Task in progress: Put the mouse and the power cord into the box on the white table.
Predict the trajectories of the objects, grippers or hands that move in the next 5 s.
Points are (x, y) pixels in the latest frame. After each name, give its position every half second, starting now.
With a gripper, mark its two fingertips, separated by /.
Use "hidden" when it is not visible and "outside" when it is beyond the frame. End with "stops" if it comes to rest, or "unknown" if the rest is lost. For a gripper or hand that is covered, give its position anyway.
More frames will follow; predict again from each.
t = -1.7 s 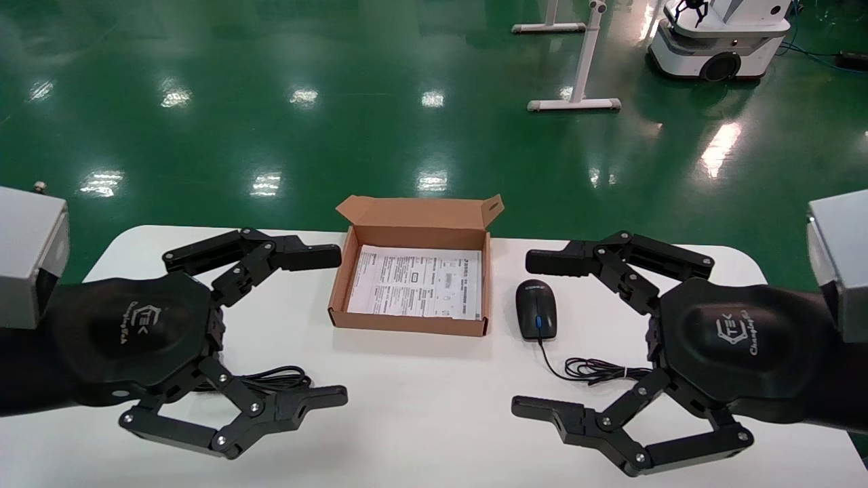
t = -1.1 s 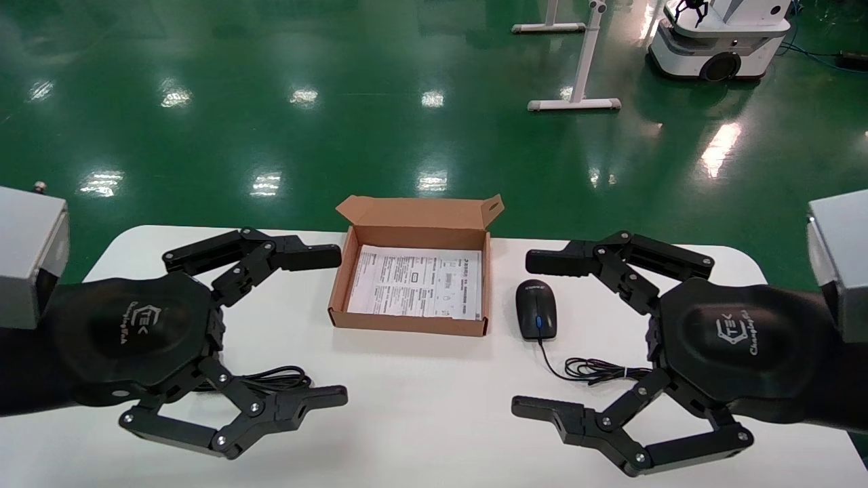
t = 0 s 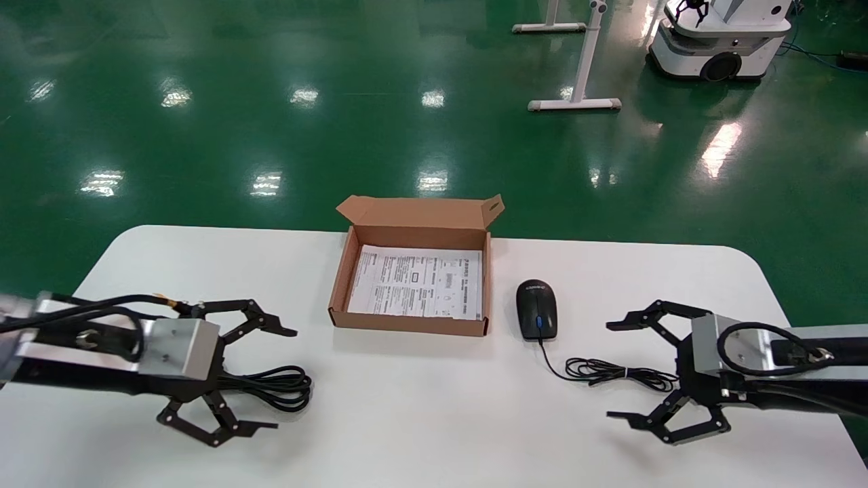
black wired mouse: (537, 310) (537, 310) (537, 310) (537, 310) (532, 304) (526, 298) (486, 250) (445, 202) (429, 218) (428, 273) (414, 286)
bundled black power cord: (254, 386) (254, 386) (254, 386) (254, 386) (256, 384) (258, 382) (241, 224) (224, 66) (238, 15) (269, 37) (260, 62)
robot's left gripper: (267, 412)/(286, 342) (238, 402)/(262, 343) (223, 405)/(249, 348) (223, 406)/(247, 352) (232, 398)/(248, 360) (241, 387)/(247, 371) (237, 291)/(237, 285) (250, 59)/(248, 52) (258, 13)/(256, 6) (261, 46)/(258, 38) (252, 65)/(250, 58)
robot's right gripper: (616, 400)/(615, 331) (634, 393)/(629, 332) (630, 385)/(625, 328) (629, 382)/(625, 330) (623, 374)/(621, 338) (620, 361)/(619, 347) (616, 269)/(616, 264) (545, 124)/(546, 118) (476, 163)/(477, 158) (442, 216)/(442, 211) (426, 252)/(425, 247)

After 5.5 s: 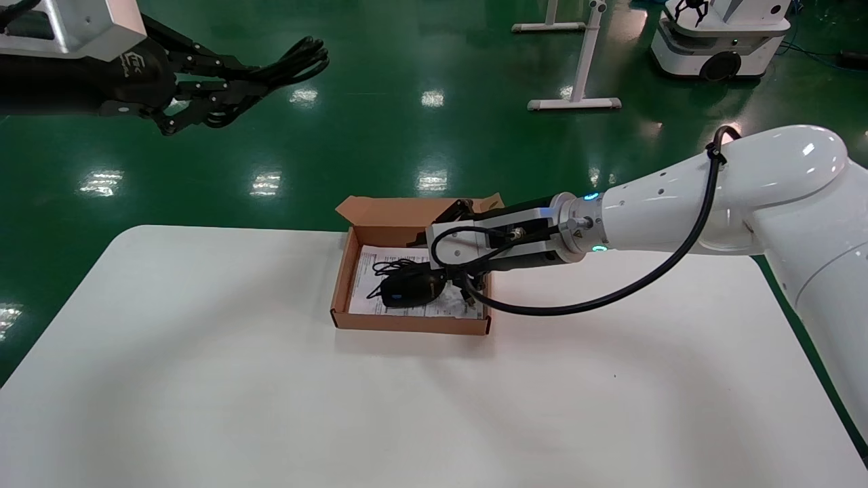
bundled black power cord: (266, 81) (319, 152) (359, 195) (400, 237) (425, 263) stops
robot's left gripper: (259, 87)/(257, 81) (331, 157)/(330, 151) (429, 239)/(429, 234) (419, 237)/(419, 232) (419, 234)/(418, 223) (418, 231)/(410, 199) (397, 239)/(379, 183) (363, 279)/(346, 202) (324, 386)/(324, 273) (320, 398)/(322, 281) (323, 387)/(324, 274)
robot's right gripper: (425, 255)/(424, 246) (493, 197)/(494, 169) (613, 180)/(624, 129) (624, 200)/(637, 139) (598, 198)/(614, 136) (573, 204)/(595, 142) (557, 227)/(581, 159) (546, 287)/(564, 204) (539, 390)/(545, 277) stops

